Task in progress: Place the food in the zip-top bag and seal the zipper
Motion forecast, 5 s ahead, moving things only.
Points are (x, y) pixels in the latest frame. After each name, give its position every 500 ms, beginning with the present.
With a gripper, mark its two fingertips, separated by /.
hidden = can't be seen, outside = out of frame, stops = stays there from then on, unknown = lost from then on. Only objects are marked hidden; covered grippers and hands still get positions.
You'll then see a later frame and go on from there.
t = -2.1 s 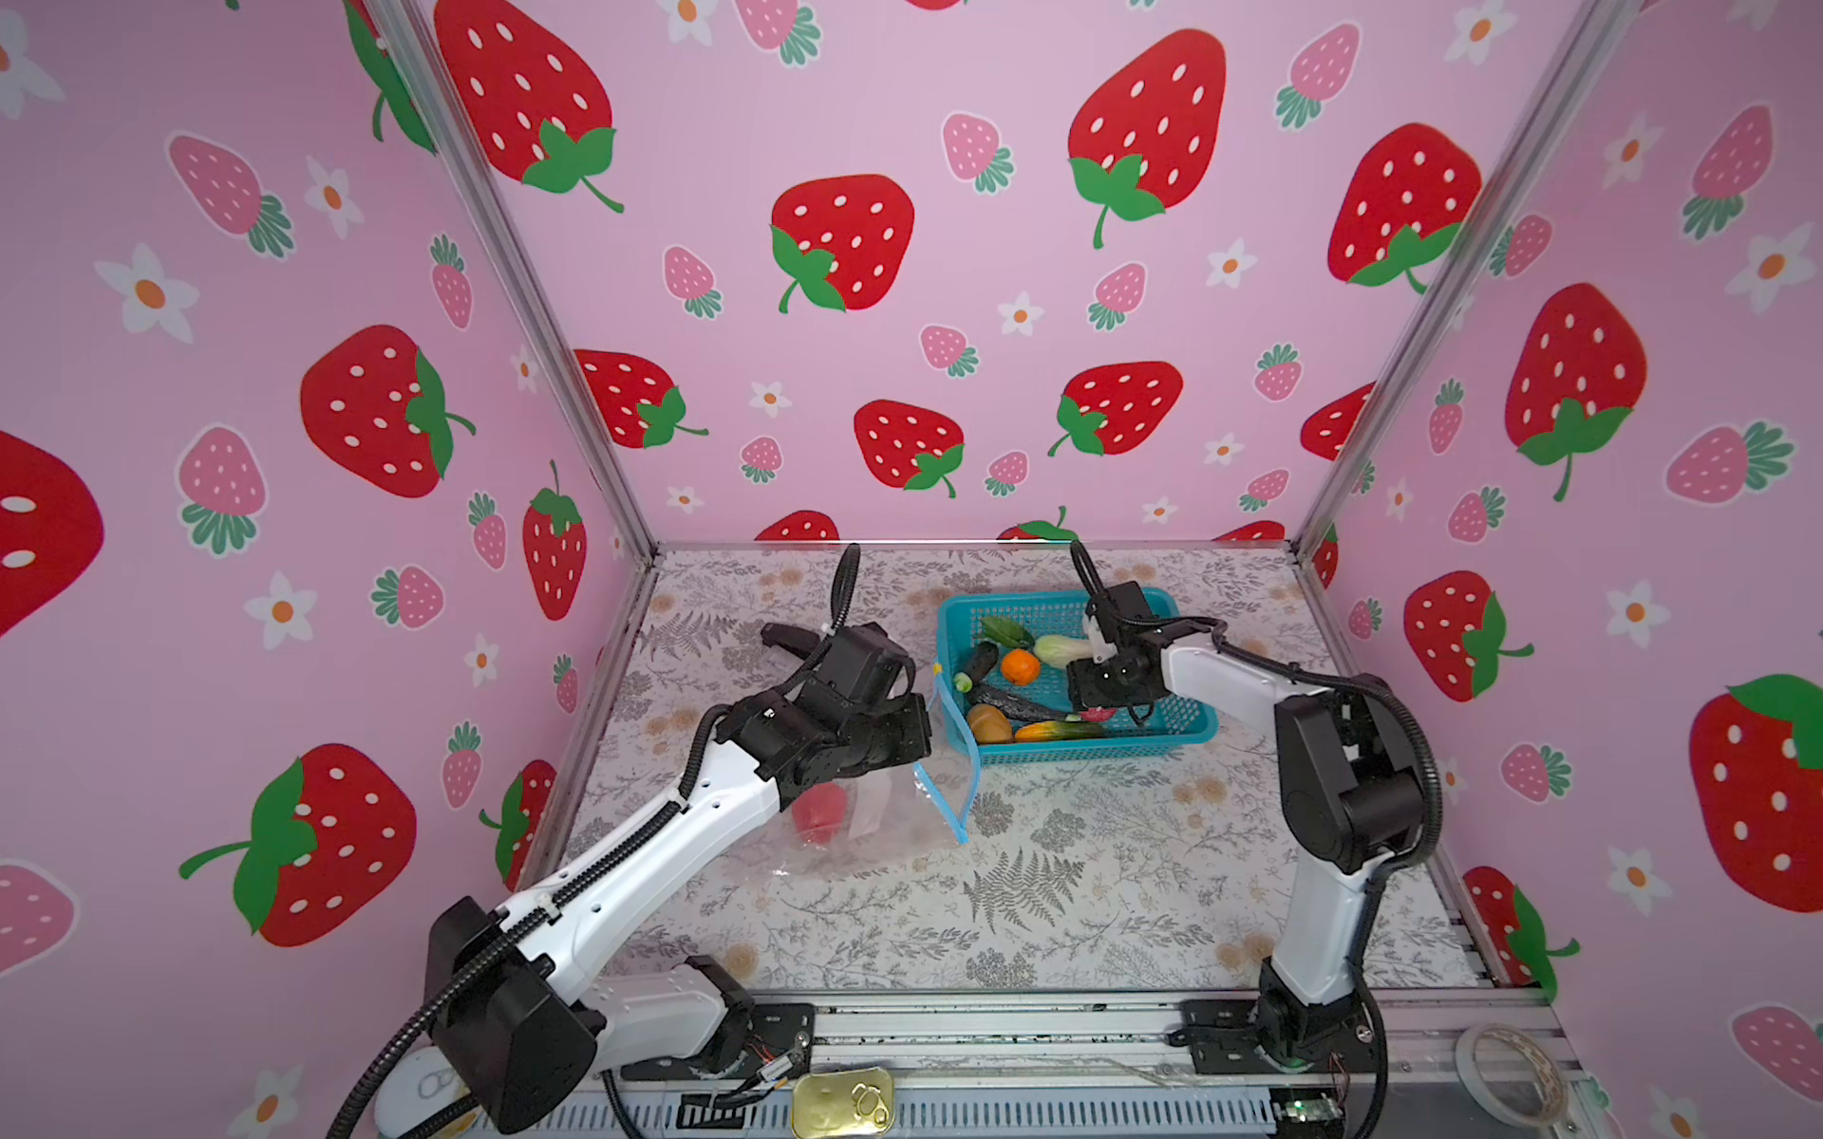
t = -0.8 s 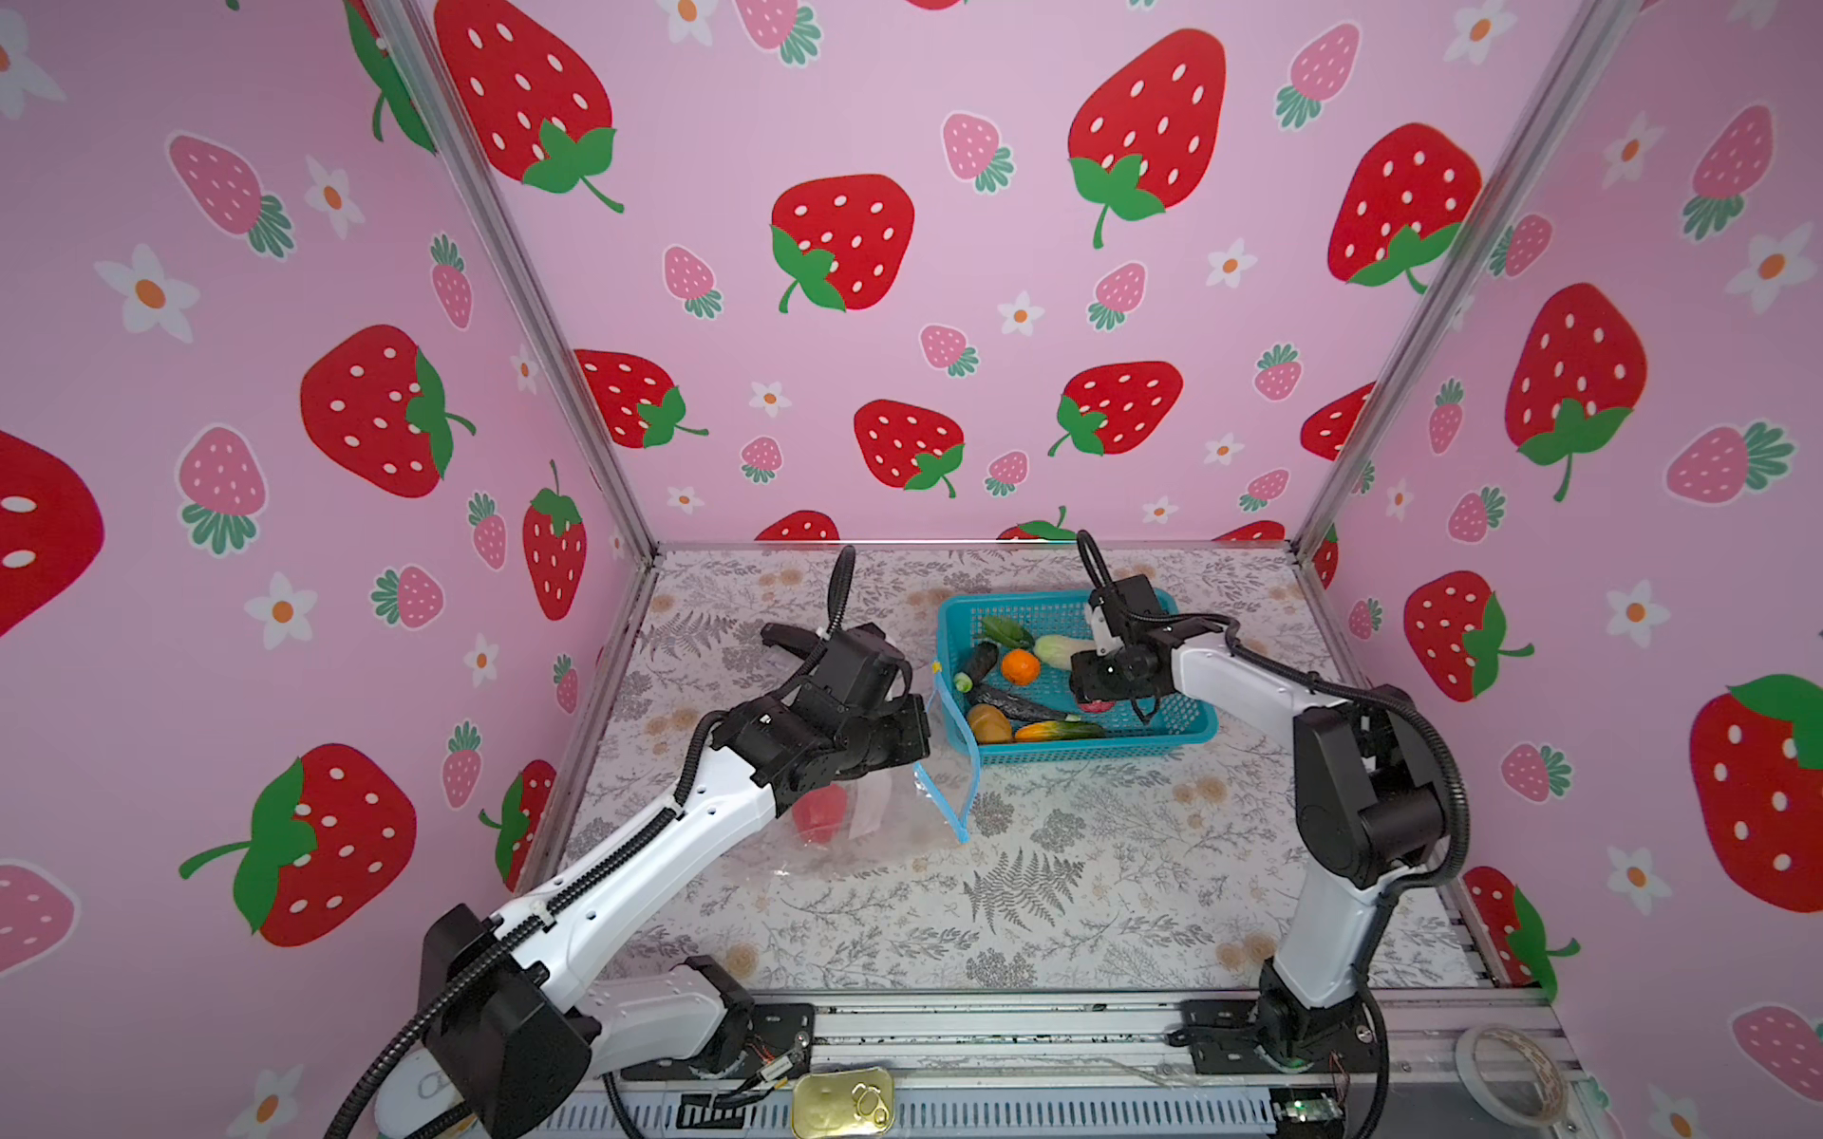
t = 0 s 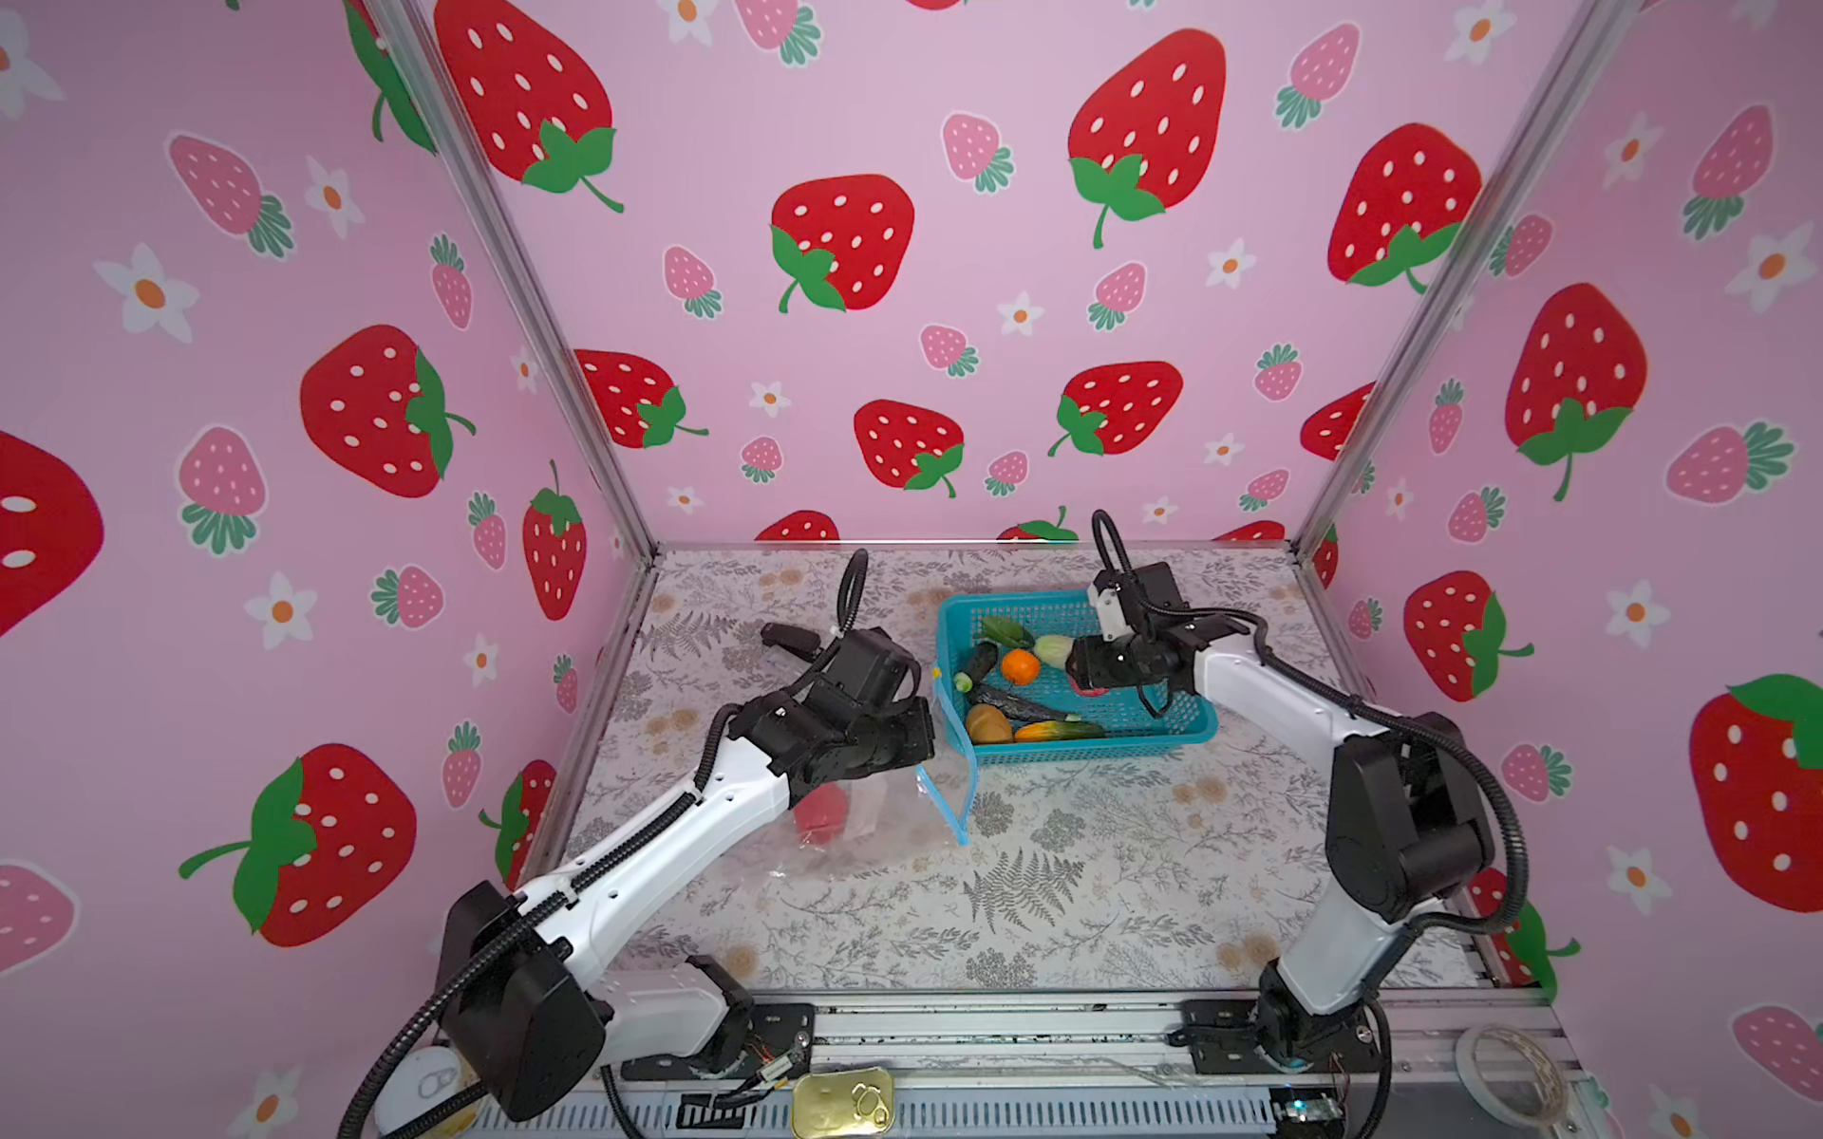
red apple: (1091, 681) (1051, 678) (1002, 708) (960, 734) (951, 741) (949, 744) (947, 747) (943, 749) (923, 749) (881, 757) (851, 768)
robot's right gripper: (1071, 667)/(1106, 665) (1032, 676)/(1065, 669) (969, 714)/(998, 699) (941, 738)/(969, 723) (935, 750)/(962, 735) (931, 749)/(958, 733) (928, 747)/(954, 732) (922, 754)/(953, 736) (921, 751)/(958, 730) stops

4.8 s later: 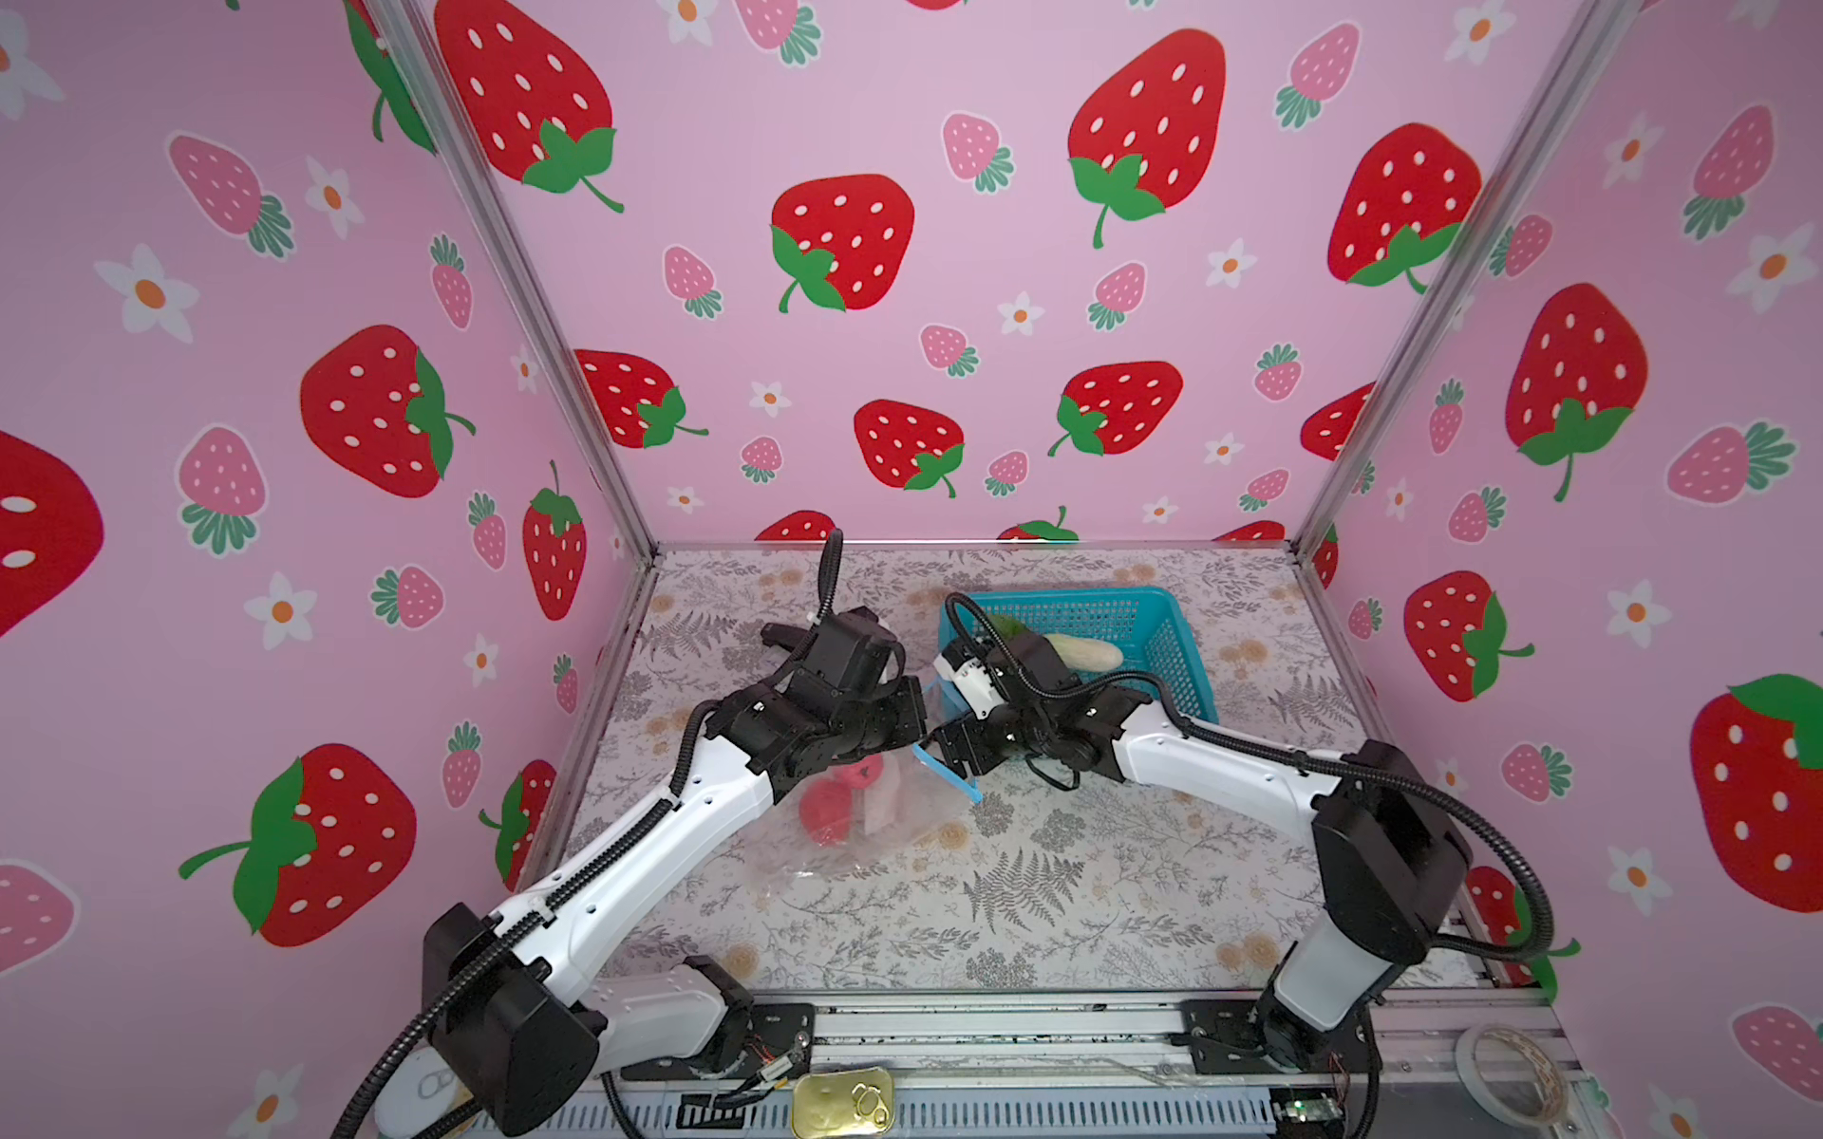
robot's right gripper: (920, 751)/(963, 727) (957, 714)/(994, 685) (1023, 657)/(1058, 633) (1014, 663)/(1043, 642) (1009, 672)/(1039, 650) stops

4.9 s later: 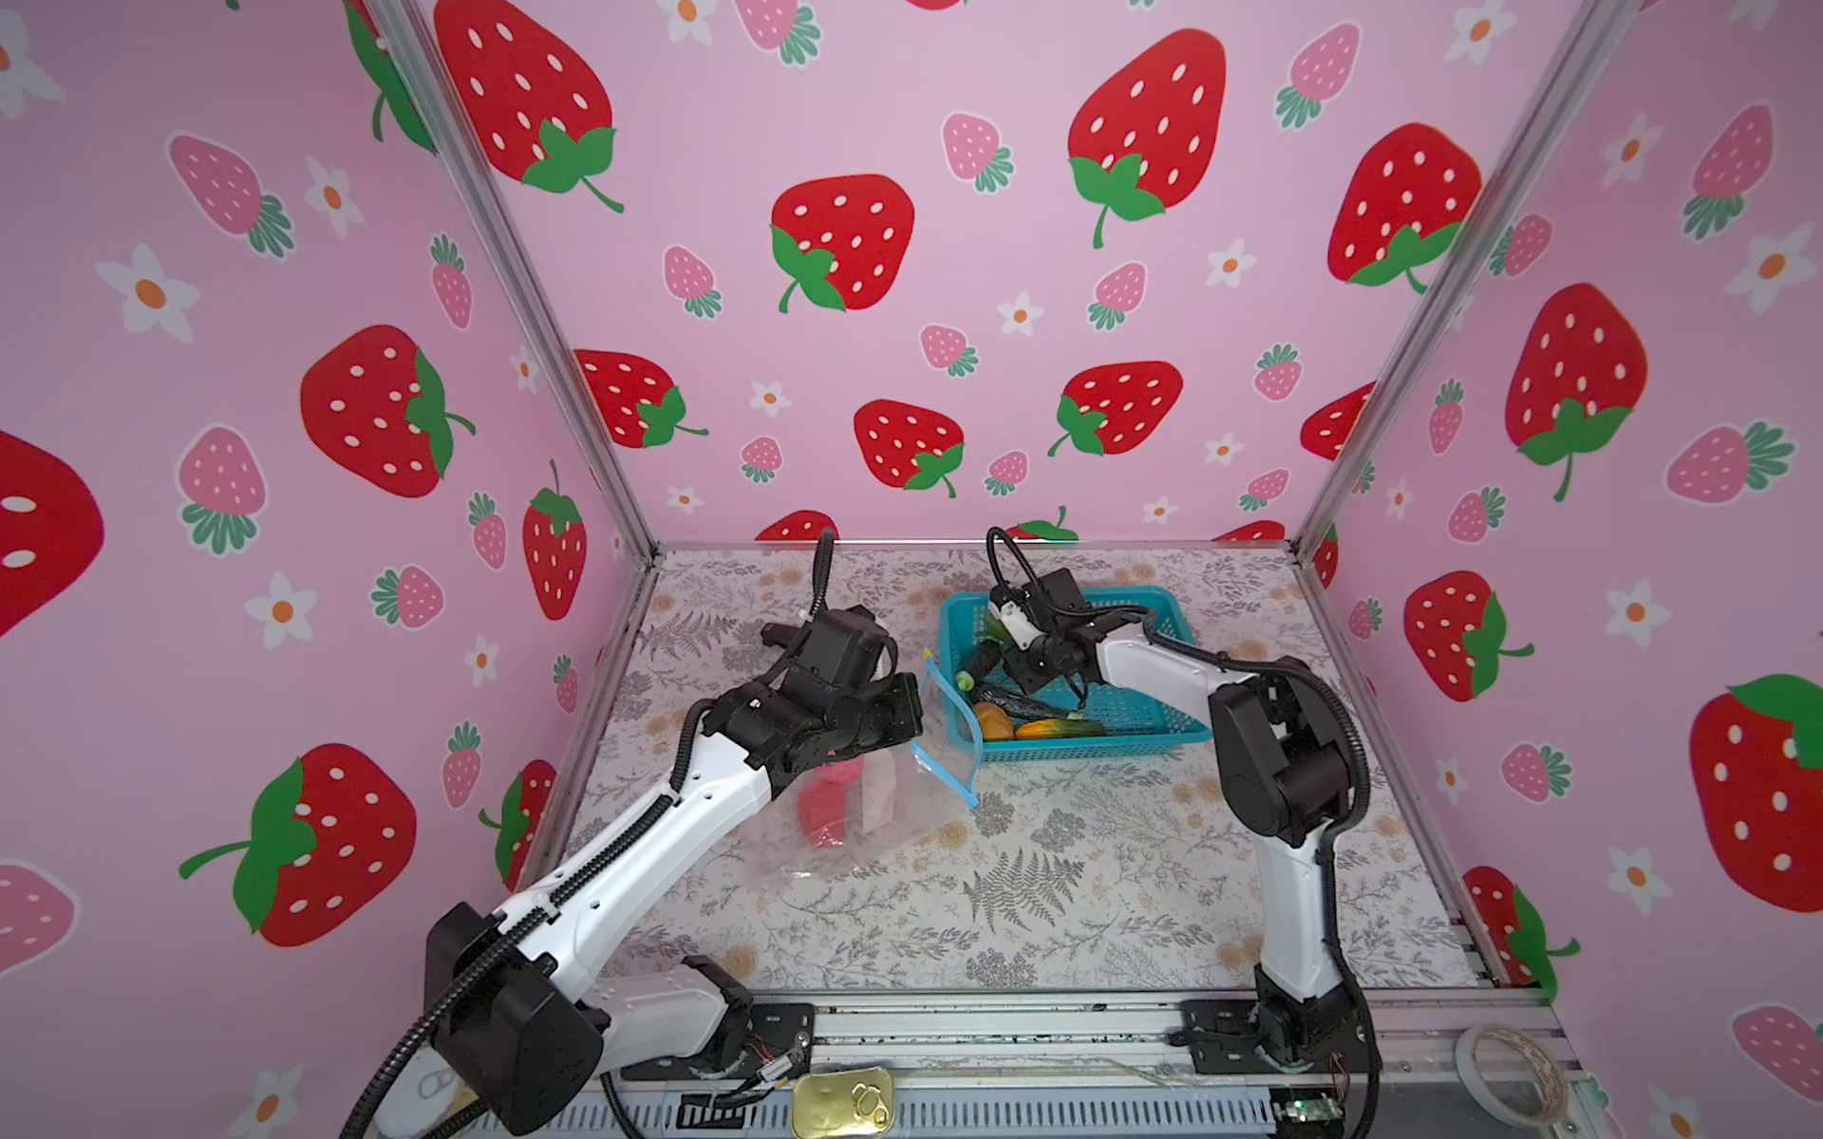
orange: (1017, 669) (1025, 655) (1016, 669) (970, 710) (946, 733) (893, 765) (860, 785) stops
robot's right gripper: (1008, 668)/(1028, 655) (1014, 655)/(1034, 642) (1017, 669)/(1036, 655) (954, 721)/(969, 702) (942, 745)/(956, 726) (932, 749)/(953, 722) (937, 740)/(958, 712) (1005, 686)/(1027, 655) (1050, 670)/(1069, 640) stops

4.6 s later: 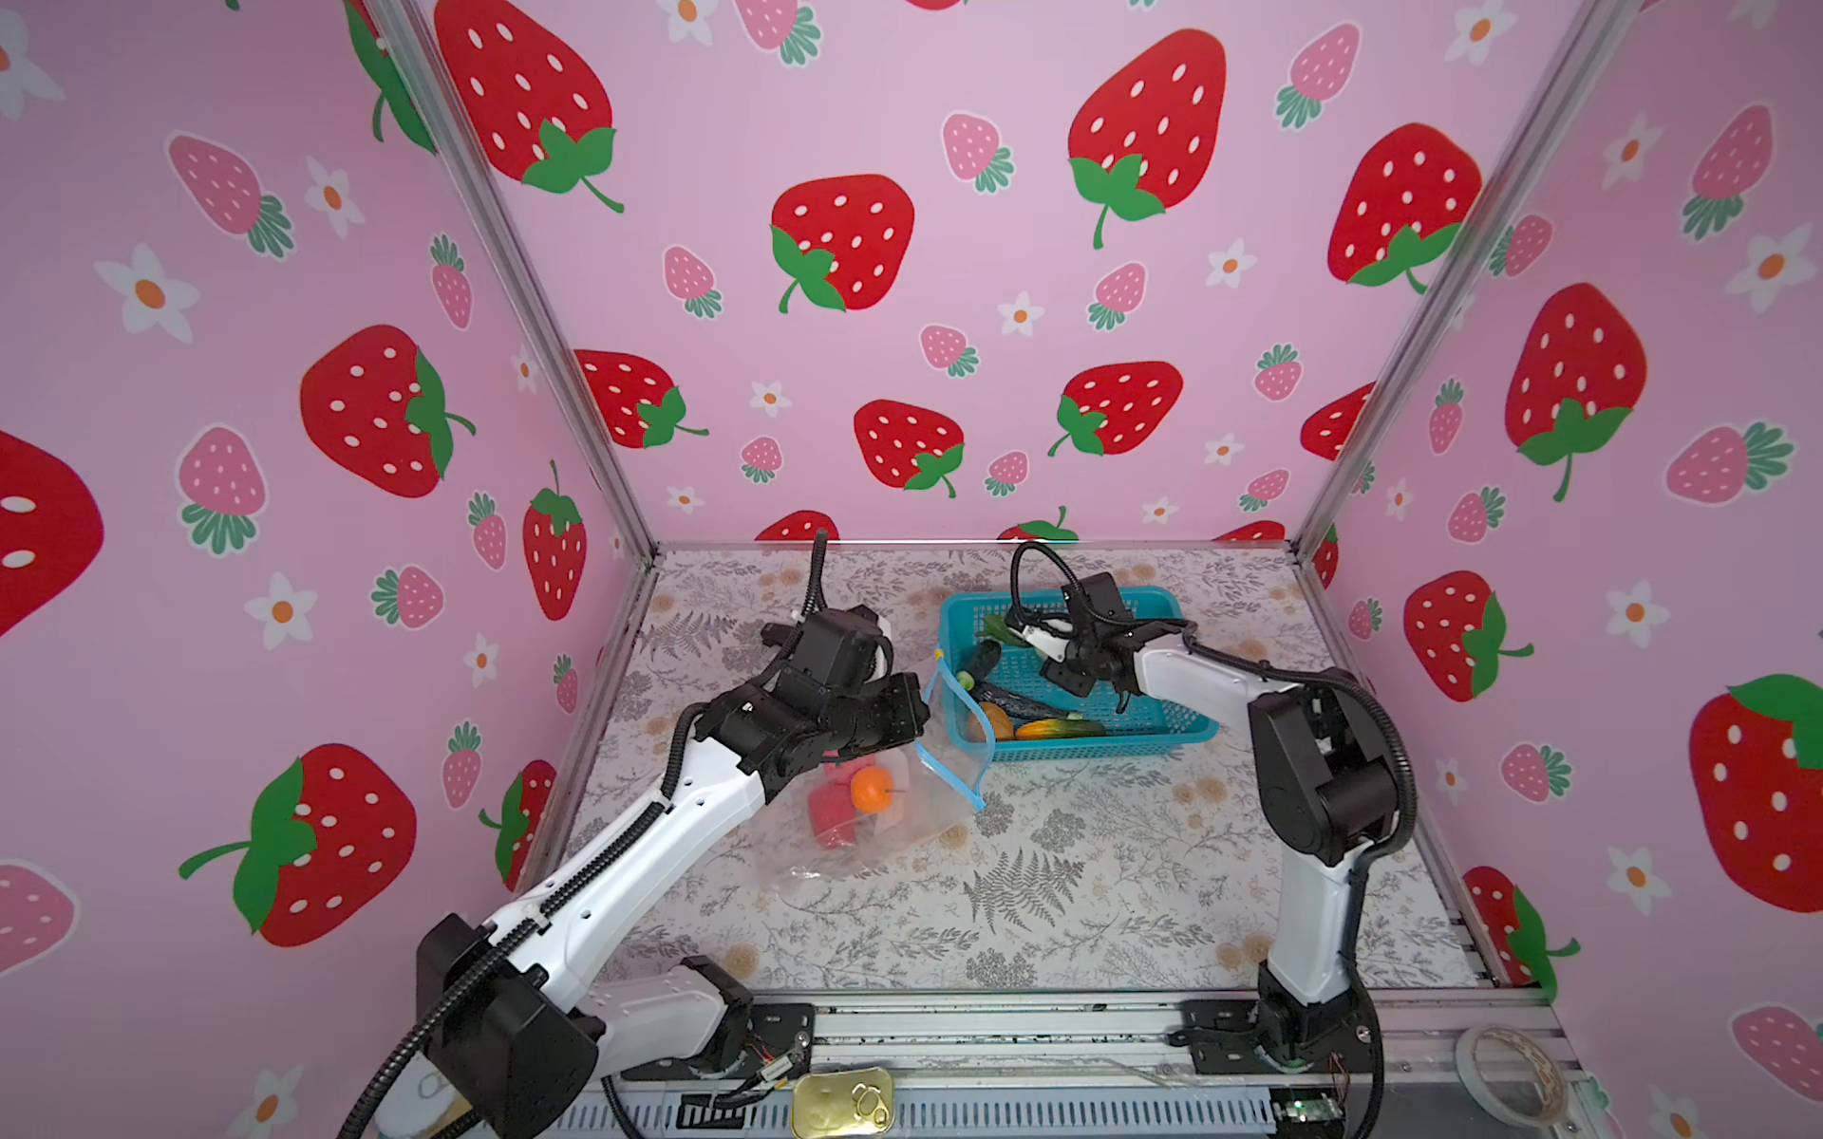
white radish with green leaves: (1054, 649) (1053, 647) (1052, 645) (1051, 638) (1049, 621) (1056, 596) (1080, 584) (1034, 618) (989, 630) (962, 641) (951, 646)
robot's right gripper: (1051, 669)/(1068, 637) (1050, 661)/(1067, 631) (1046, 660)/(1062, 632) (1047, 655)/(1060, 633) (1050, 631)/(1065, 609) (1041, 604)/(1065, 588) (1063, 577)/(1083, 584) (1029, 603)/(1044, 619) (982, 614)/(997, 631) (949, 631)/(965, 647) (934, 636)/(953, 654)

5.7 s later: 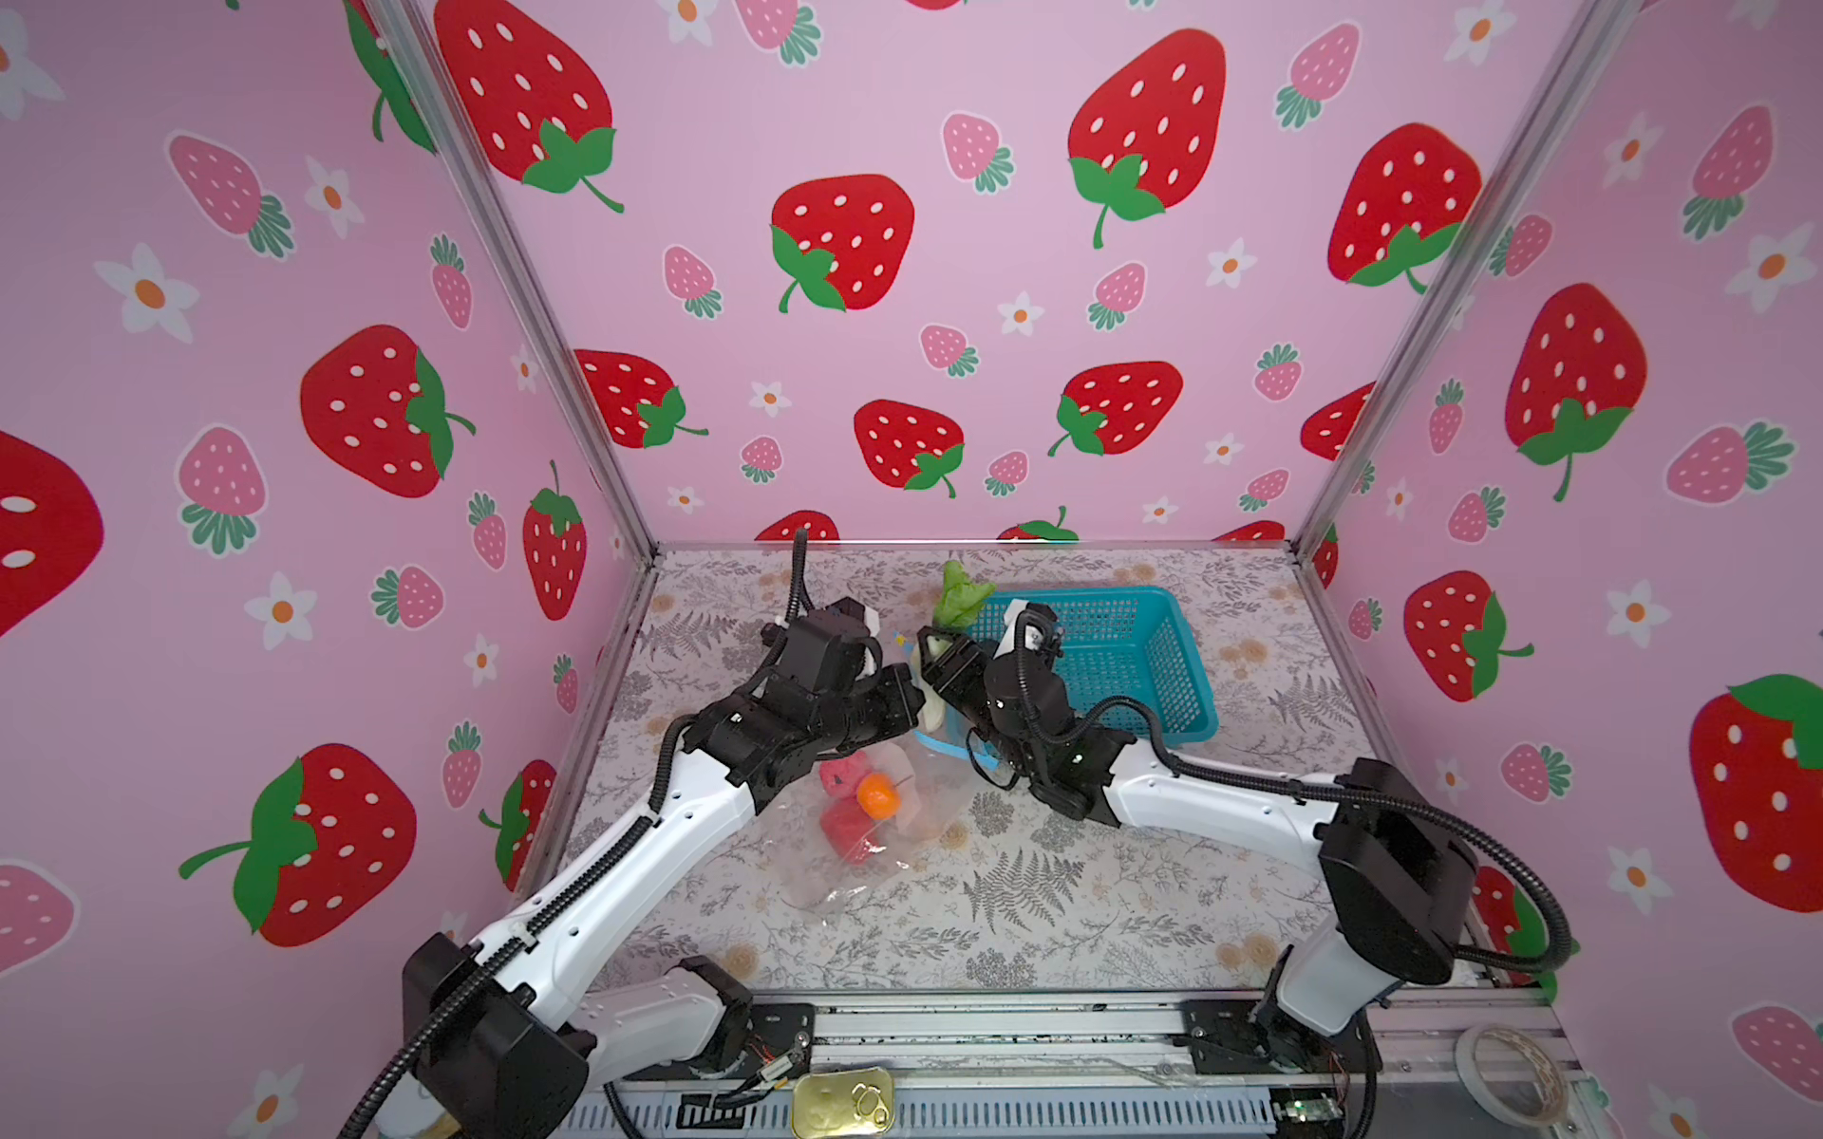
white radish with green leaves: (940, 646) (923, 679) (906, 711) (889, 743) (884, 748) (880, 752) (877, 751) stops
robot's left gripper: (923, 699)/(925, 698) (922, 701)/(923, 700) (921, 701)/(922, 700) (915, 698)/(917, 697) (913, 697)/(915, 697) (909, 693)/(910, 693) (905, 692)/(906, 691) (894, 680)/(895, 679) (869, 658)/(871, 657) (830, 649)/(831, 649) (874, 673)/(876, 673)
robot's right gripper: (923, 631)/(948, 654) (919, 629)/(951, 657) (930, 615)/(965, 639) (970, 634)/(1001, 648) (946, 695)/(975, 708) (947, 712)/(960, 717) (948, 711)/(953, 713) (936, 691)/(938, 692) (919, 663)/(921, 663) (906, 664)/(910, 665) (917, 685)/(928, 689)

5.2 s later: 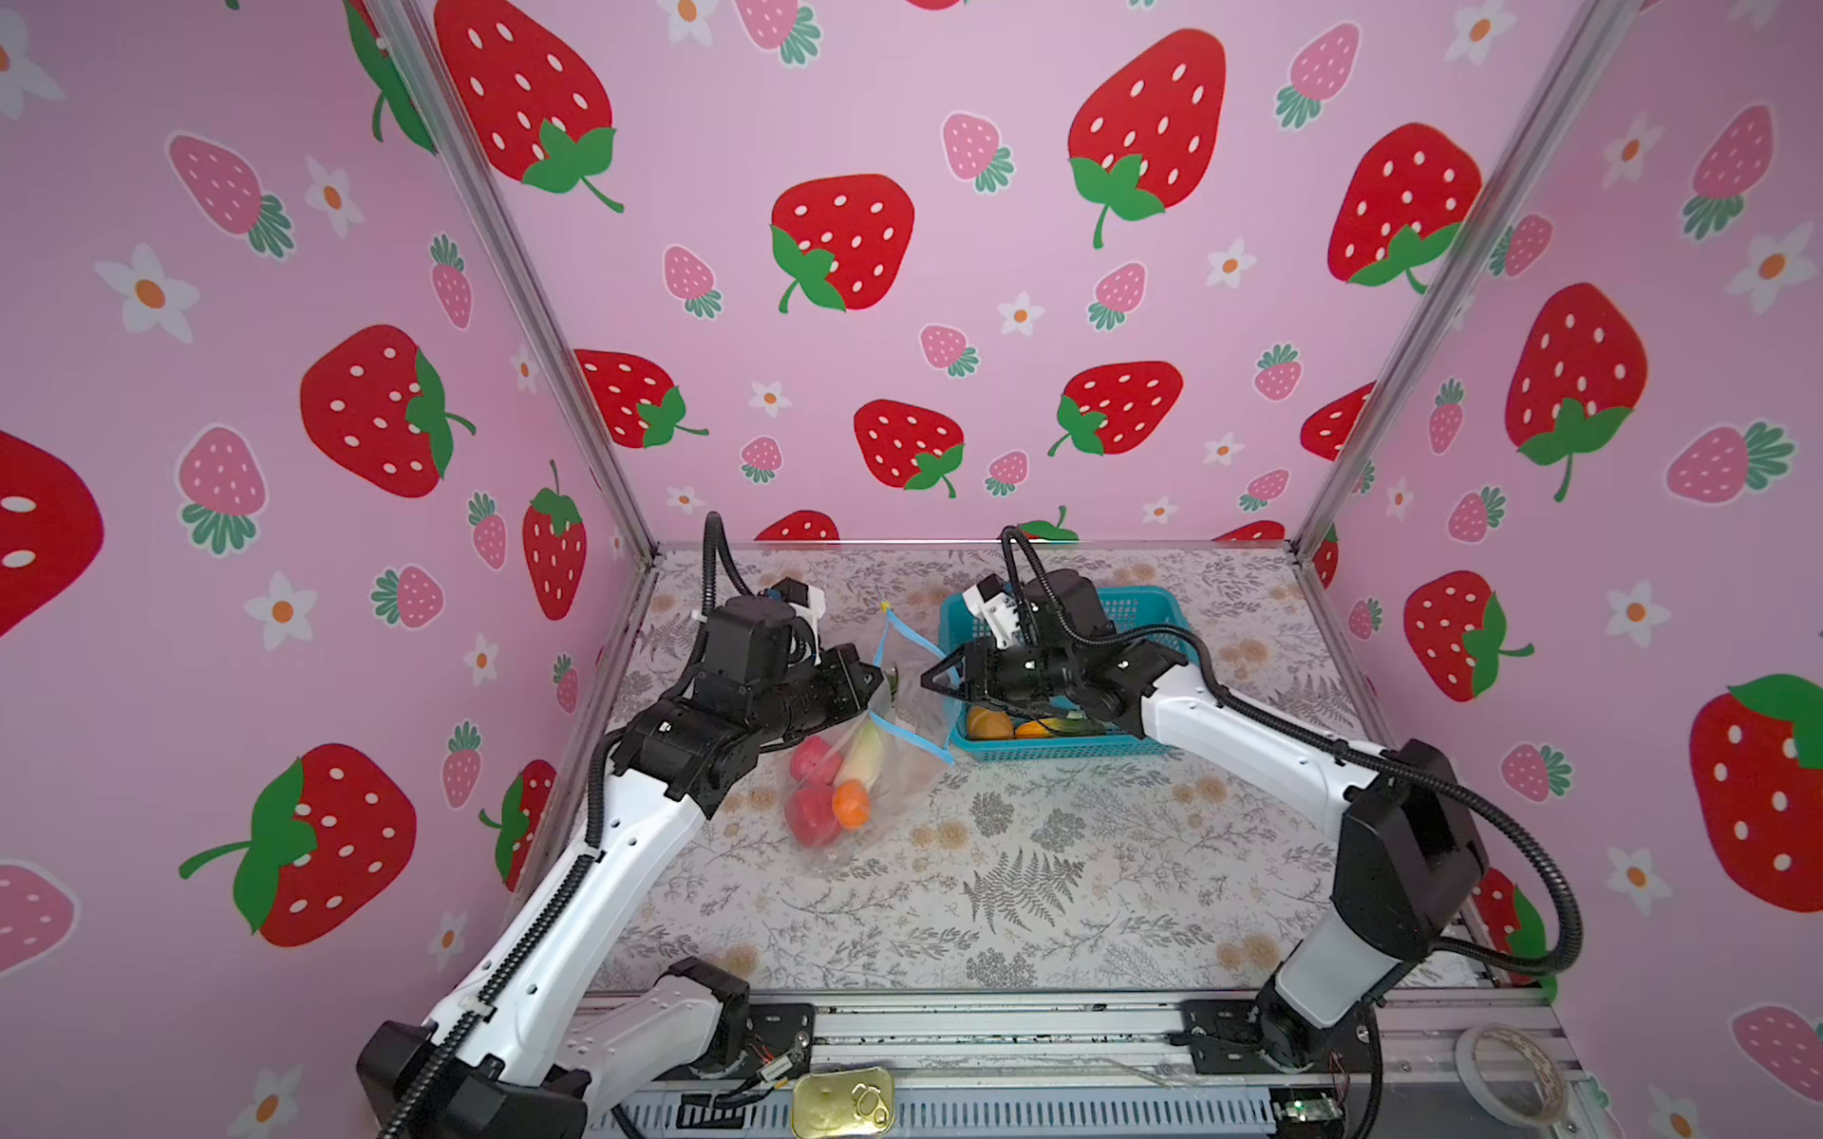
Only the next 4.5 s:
robot's right gripper: (921, 682)/(935, 687) (934, 674)/(955, 681) (954, 668)/(979, 674) (997, 646)/(1024, 652) (1011, 645)/(1039, 628) (997, 677)/(1012, 639) (978, 696)/(986, 655) (962, 698)/(967, 661) (960, 690)/(963, 663) (958, 678)/(961, 659)

